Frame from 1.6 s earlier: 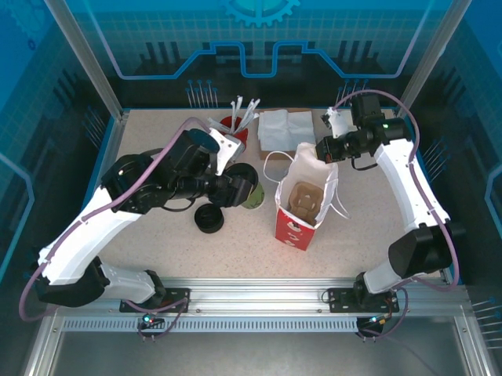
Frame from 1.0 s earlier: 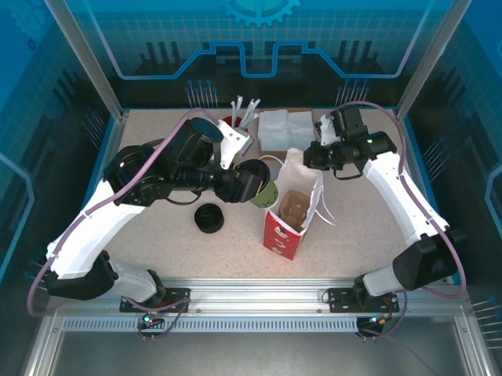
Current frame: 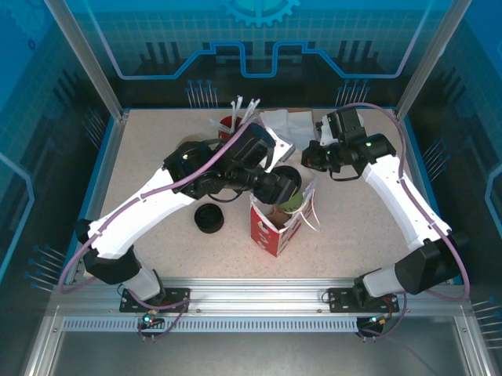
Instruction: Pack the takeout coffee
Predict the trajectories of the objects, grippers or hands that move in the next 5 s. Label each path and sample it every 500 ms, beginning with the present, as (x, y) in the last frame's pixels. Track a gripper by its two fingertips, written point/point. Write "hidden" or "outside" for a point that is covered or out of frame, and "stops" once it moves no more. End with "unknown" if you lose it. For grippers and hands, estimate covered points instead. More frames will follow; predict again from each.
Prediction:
green coffee cup with black lid: (288, 188) (284, 192) (279, 196) (276, 200) (278, 199) (277, 200) (278, 202) hidden hidden hidden hidden
red and white paper bag: (283, 205) (280, 206) (276, 208) (271, 209) (268, 210) (268, 208) (271, 208) stops
brown pulp cup carrier: (280, 215) (276, 216) (272, 218) (267, 219) (263, 220) (263, 220) (268, 222) stops
robot's left gripper: (272, 176)/(290, 189) (270, 181)/(288, 194) (270, 180)/(286, 193) (259, 190)/(277, 201) (264, 190)/(281, 201) (261, 191)/(279, 203) (267, 195)/(284, 207) (267, 193)/(284, 205) stops
robot's right gripper: (303, 161)/(303, 161) (302, 163)/(302, 163) (300, 165)/(300, 165) (296, 171)/(296, 171) (290, 171)/(290, 171) stops

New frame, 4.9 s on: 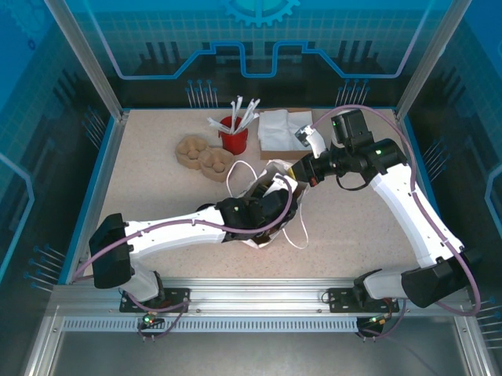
red and white paper bag: (271, 204) (271, 205) (271, 206) (271, 207) (271, 207) (271, 209) (270, 211) (267, 215) (264, 217) (261, 215) (267, 211)
brown pulp cup carrier: (269, 219) (269, 219) (268, 220) (268, 220) (268, 221) (268, 223) (266, 224) (262, 225) (259, 225) (258, 223) (264, 219)
robot's left gripper: (268, 191)/(285, 203) (267, 191)/(284, 202) (263, 189)/(281, 201) (262, 190)/(279, 202) (263, 189)/(280, 200) (263, 192)/(280, 203) (260, 195)/(277, 206) (259, 204)/(275, 214) (258, 206)/(275, 215) (259, 203)/(276, 210) (262, 201)/(279, 207)
robot's right gripper: (290, 172)/(290, 172) (289, 173)/(289, 173) (290, 172)/(290, 172) (288, 173)/(288, 173) (286, 173)/(286, 173) (286, 173)/(286, 173) (285, 177)/(285, 177) (286, 183)/(286, 183) (286, 184)/(287, 183) (284, 176)/(290, 176) (316, 152)/(323, 155)

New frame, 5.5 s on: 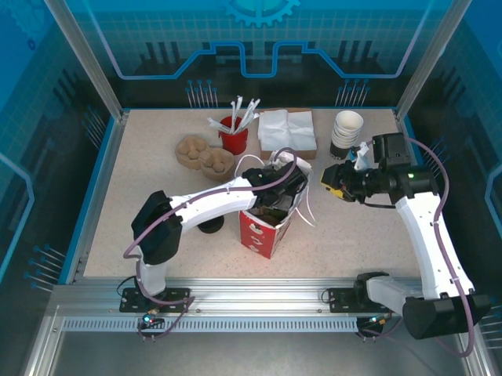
green coffee cup with black lid: (275, 208) (280, 206) (284, 205) (285, 203) (284, 201) (284, 199) (283, 198) (281, 195) (274, 195) stops
red and white paper bag: (274, 207) (278, 204) (280, 203) (281, 202) (281, 200) (280, 200) (281, 199) (279, 196) (273, 197) stops
brown pulp cup carrier: (271, 215) (275, 213) (279, 212) (281, 210) (280, 209) (280, 208) (280, 208) (278, 206) (273, 207) stops
robot's left gripper: (269, 196)/(287, 201) (273, 194)/(292, 199) (270, 195)/(295, 203) (270, 190)/(297, 198) (269, 185)/(297, 192) (267, 181)/(294, 186) (265, 167)/(294, 171) (233, 137)/(264, 139) (191, 126)/(220, 120) (204, 117)/(230, 113) (220, 109)/(241, 107)
robot's right gripper: (320, 181)/(327, 187) (318, 182)/(325, 189) (315, 180)/(321, 186) (312, 182)/(319, 189) (309, 180)/(317, 187) (309, 175)/(317, 181) (306, 167)/(315, 173) (303, 166)/(307, 168) (292, 165)/(295, 167) (290, 159)/(296, 162) (318, 165)/(325, 168)

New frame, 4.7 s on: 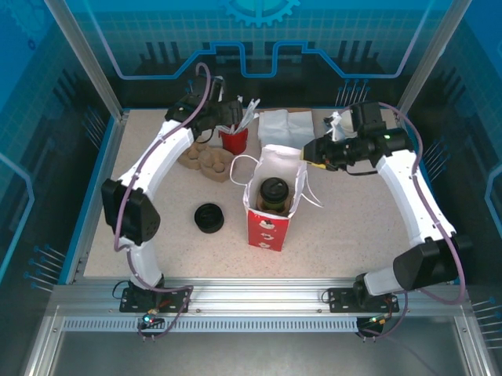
white wrapped straw: (233, 123) (233, 123) (233, 123) (233, 123) (232, 123) (228, 113) (224, 102) (243, 123) (260, 164) (256, 194) (267, 197)
robot's left gripper: (212, 113)/(235, 111) (222, 105)/(241, 104) (221, 106)/(237, 105) (222, 109)/(235, 108) (227, 107)/(233, 107) (224, 92)/(227, 92) (215, 76)/(216, 76) (215, 88)/(215, 89) (252, 141)/(253, 141) (252, 180)/(252, 180) (250, 184)/(258, 188)
robot's right gripper: (301, 158)/(308, 161) (320, 173)/(327, 176) (320, 180)/(326, 183) (319, 179)/(326, 183) (318, 177)/(325, 180) (318, 173)/(324, 176) (319, 163)/(325, 166) (322, 139)/(327, 143) (320, 123)/(326, 127) (306, 122)/(312, 126) (293, 122)/(299, 126)

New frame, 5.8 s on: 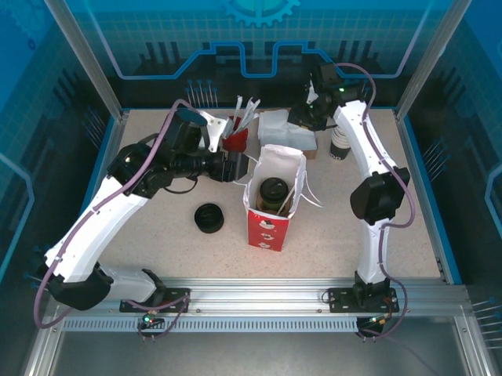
white paper napkin: (286, 130) (286, 130) (286, 130) (286, 130) (286, 130) (286, 128) (288, 118) (288, 97) (281, 108) (269, 140) (263, 156)
robot's left gripper: (227, 157)/(247, 163) (213, 158)/(235, 161) (210, 168)/(231, 170) (211, 175)/(231, 176) (211, 175)/(230, 176) (211, 176)/(230, 177) (213, 173)/(232, 174) (216, 159)/(238, 160) (226, 140)/(245, 139) (233, 151)/(247, 147) (237, 154)/(250, 149)
robot's right gripper: (291, 122)/(299, 126) (288, 127)/(298, 130) (283, 135)/(299, 136) (279, 135)/(295, 135) (283, 134)/(289, 134) (285, 131)/(285, 131) (286, 116)/(286, 116) (294, 93)/(294, 93) (297, 92)/(297, 92) (286, 134)/(286, 134) (272, 155)/(272, 155)

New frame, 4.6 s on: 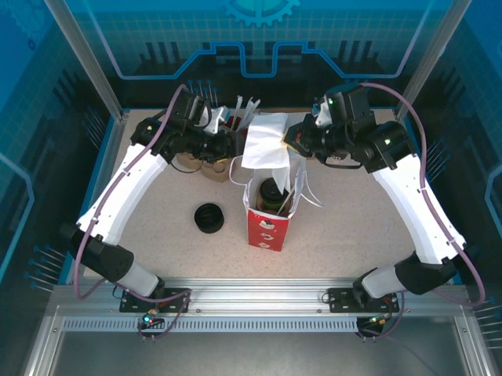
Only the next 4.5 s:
white paper napkin: (267, 146) (261, 159) (267, 166) (273, 174) (272, 177) (272, 179) (273, 184) (271, 189) (273, 191) (274, 193)
robot's left gripper: (234, 155)/(248, 151) (238, 150)/(250, 146) (238, 148)/(251, 144) (238, 146)/(251, 142) (238, 146)/(252, 142) (239, 147)/(252, 142) (239, 147)/(252, 142) (239, 147)/(252, 143) (237, 146)/(251, 142) (215, 135)/(232, 131)
robot's right gripper: (284, 141)/(284, 141) (272, 160)/(272, 160) (281, 167)/(281, 167) (289, 172)/(289, 172) (287, 177)/(287, 177) (287, 184)/(287, 184) (289, 190)/(289, 190) (281, 187)/(281, 187) (274, 166)/(284, 168) (301, 135)/(314, 138)

